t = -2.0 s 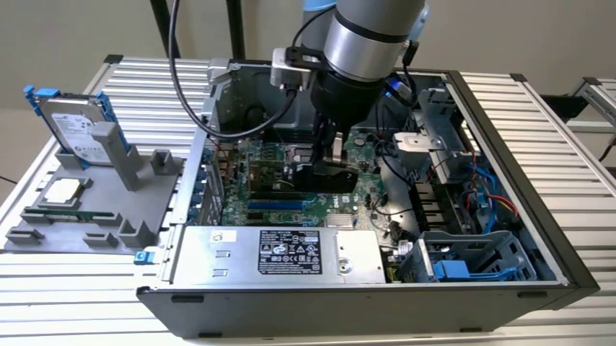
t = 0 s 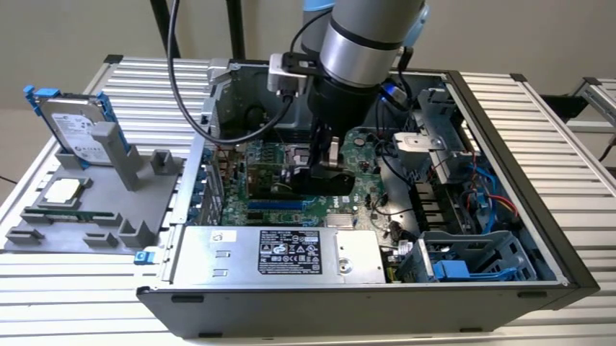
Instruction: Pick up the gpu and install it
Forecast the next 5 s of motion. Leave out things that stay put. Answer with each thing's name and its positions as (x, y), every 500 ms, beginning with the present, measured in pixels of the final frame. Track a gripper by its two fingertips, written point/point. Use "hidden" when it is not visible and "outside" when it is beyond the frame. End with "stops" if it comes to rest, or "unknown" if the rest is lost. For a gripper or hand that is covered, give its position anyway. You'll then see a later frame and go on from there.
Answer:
graphics card with black cooler: (302, 180) (302, 180) (301, 181) (301, 182) (301, 182) (300, 183) (300, 183) (300, 183) (300, 184) (294, 184) (288, 184)
gripper: (312, 178)/(312, 178) (312, 179)/(312, 179) (312, 180)/(312, 180) (311, 181)/(311, 181) (311, 181)/(311, 181) (311, 181)/(311, 181) (311, 182)/(311, 182) (311, 182)/(311, 182) (311, 182)/(311, 182) (306, 182)/(306, 182) (300, 183)/(300, 183)

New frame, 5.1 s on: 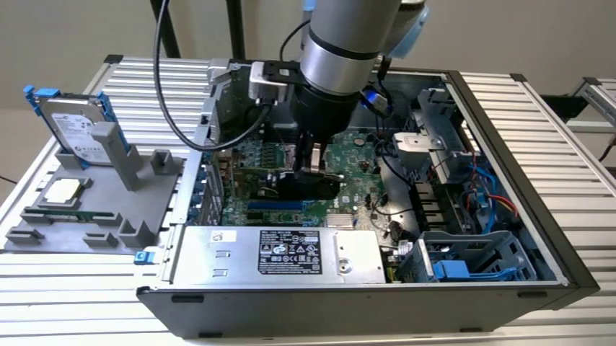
graphics card with black cooler: (287, 184) (280, 184) (274, 185) (272, 186) (271, 187) stops
gripper: (299, 183)/(299, 183) (291, 184)/(291, 184) (285, 184)/(285, 184) (284, 185)/(284, 185) (283, 186)/(283, 186) stops

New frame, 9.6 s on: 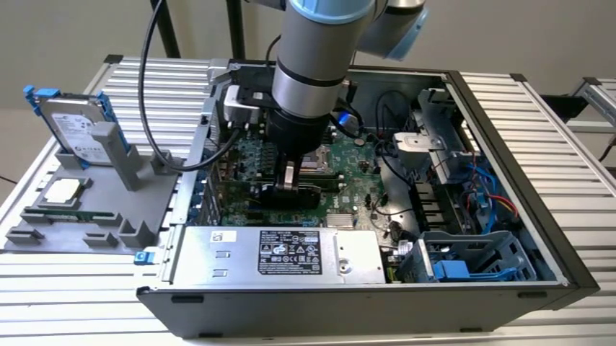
gripper: (280, 197)/(280, 197) (280, 197)/(280, 197) (282, 172)/(280, 215) (282, 172)/(280, 215) (282, 172)/(280, 215) (282, 172)/(280, 214) (282, 165)/(280, 208) (282, 162)/(280, 205) (282, 162)/(280, 205) (282, 160)/(280, 203) (280, 185)/(280, 185)

